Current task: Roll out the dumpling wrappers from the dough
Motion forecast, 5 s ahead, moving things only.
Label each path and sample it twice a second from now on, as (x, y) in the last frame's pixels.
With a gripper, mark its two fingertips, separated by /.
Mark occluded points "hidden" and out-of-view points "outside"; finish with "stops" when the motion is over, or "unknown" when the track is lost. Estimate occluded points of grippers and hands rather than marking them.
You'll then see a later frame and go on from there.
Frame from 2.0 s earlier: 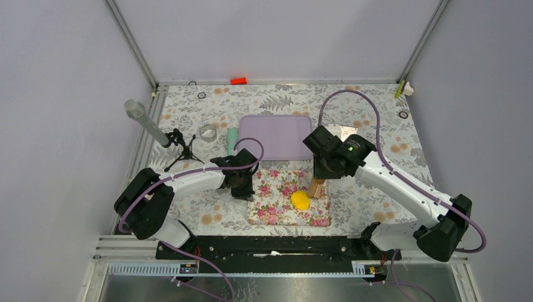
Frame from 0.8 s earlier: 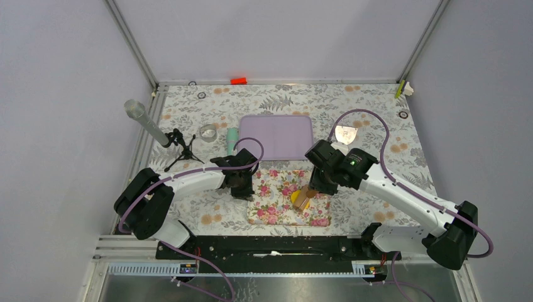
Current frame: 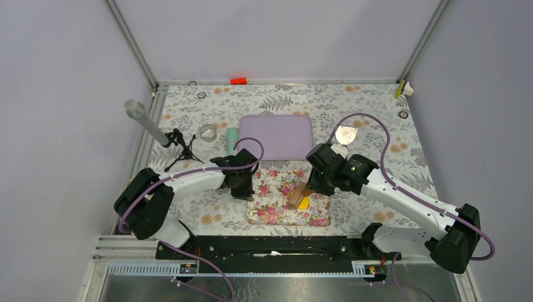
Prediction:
wooden roller: (299, 195) (301, 195) (306, 198) (315, 198) (321, 199) (319, 200) (315, 200) (307, 196) (301, 192) (295, 189) (290, 186)
robot's right gripper: (307, 187)/(314, 190) (310, 189)/(317, 192) (315, 191)/(322, 194) (322, 197)/(329, 199) (325, 186)/(333, 187) (321, 189)/(329, 188) (314, 189)/(322, 187) (306, 184)/(314, 183) (309, 182)/(317, 180) (299, 175)/(307, 174) (294, 177)/(301, 176)

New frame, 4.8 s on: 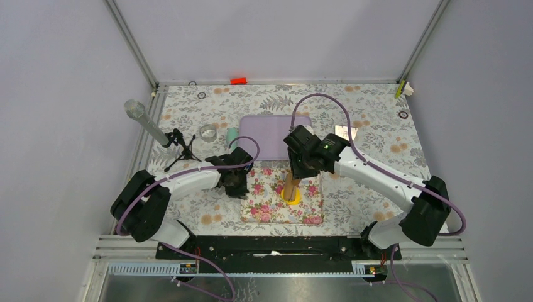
robot's right gripper: (294, 177)/(301, 175) (291, 174)/(299, 173) (300, 184)/(307, 183) (299, 185)/(307, 184) (297, 187)/(304, 186) (294, 185)/(301, 183) (292, 184)/(300, 182) (290, 183)/(297, 181) (288, 181)/(295, 180) stops

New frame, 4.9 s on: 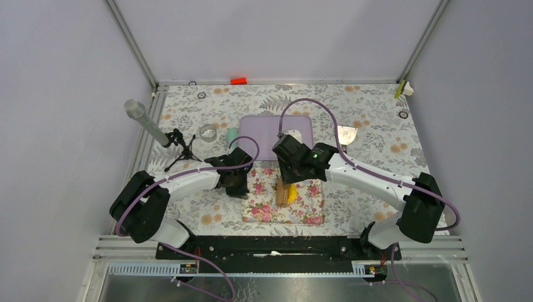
wooden roller: (282, 192) (288, 193) (289, 193) (283, 193) (280, 192) (280, 192) (289, 194) (296, 194) (292, 193) (283, 192) (297, 190)
robot's right gripper: (284, 179)/(291, 177) (288, 180)/(296, 178) (293, 180)/(301, 178) (289, 183)/(296, 182) (286, 182)/(292, 181) (283, 181)/(290, 179) (292, 182)/(299, 180) (297, 183)/(304, 181) (296, 183)/(303, 181) (289, 182)/(296, 180) (300, 178)/(307, 176)

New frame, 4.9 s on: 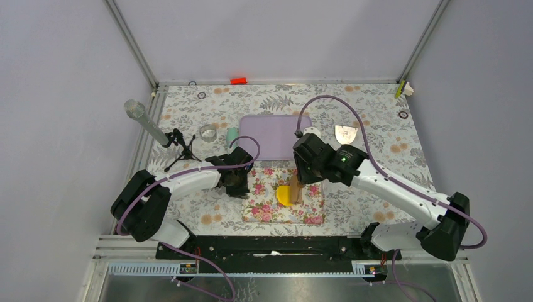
wooden roller: (297, 189) (304, 198) (296, 185) (292, 190) (288, 194) (292, 194) (303, 198) (300, 190) (294, 189) (291, 191) (283, 191)
robot's right gripper: (299, 178)/(307, 176) (305, 188)/(312, 186) (300, 173)/(307, 171) (298, 184)/(305, 183) (293, 183)/(300, 182) (298, 184)/(305, 183) (308, 188)/(316, 187) (309, 183)/(317, 181) (294, 176)/(301, 174) (294, 181)/(301, 179) (288, 180)/(295, 179)

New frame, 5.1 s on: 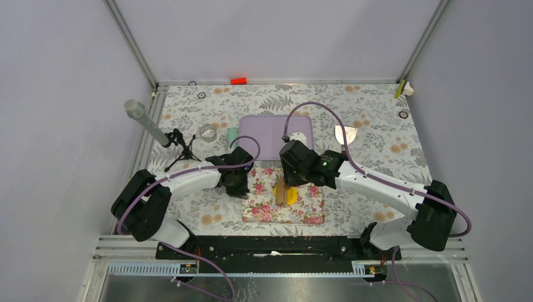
wooden roller: (281, 191) (282, 191) (290, 190) (297, 189) (292, 192) (291, 191) (290, 188) (296, 186) (304, 190) (300, 198) (300, 204)
robot's right gripper: (287, 181)/(294, 179) (285, 180)/(292, 178) (290, 179)/(296, 175) (296, 181)/(301, 175) (289, 182)/(294, 176) (280, 189)/(284, 183) (279, 194)/(283, 188) (299, 168)/(305, 164) (302, 179)/(308, 175) (302, 185)/(308, 181) (297, 196)/(303, 192)

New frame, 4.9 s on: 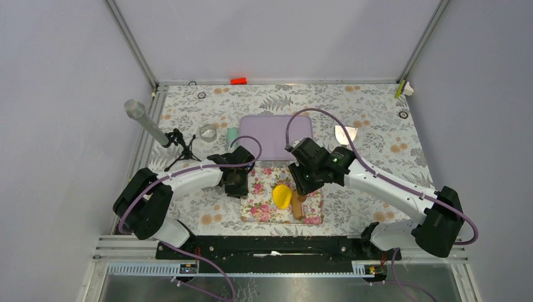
wooden roller: (297, 204) (310, 203) (303, 197) (290, 195) (287, 198) (274, 206) (273, 209) (276, 211) (279, 213) (278, 207) (279, 199)
robot's right gripper: (299, 192)/(305, 189) (308, 198)/(315, 194) (298, 182)/(304, 177) (287, 184)/(292, 178) (284, 187)/(289, 182) (275, 188)/(280, 184) (275, 195)/(280, 191) (285, 198)/(290, 193) (278, 198)/(283, 193) (275, 193)/(279, 188) (278, 181)/(284, 177)

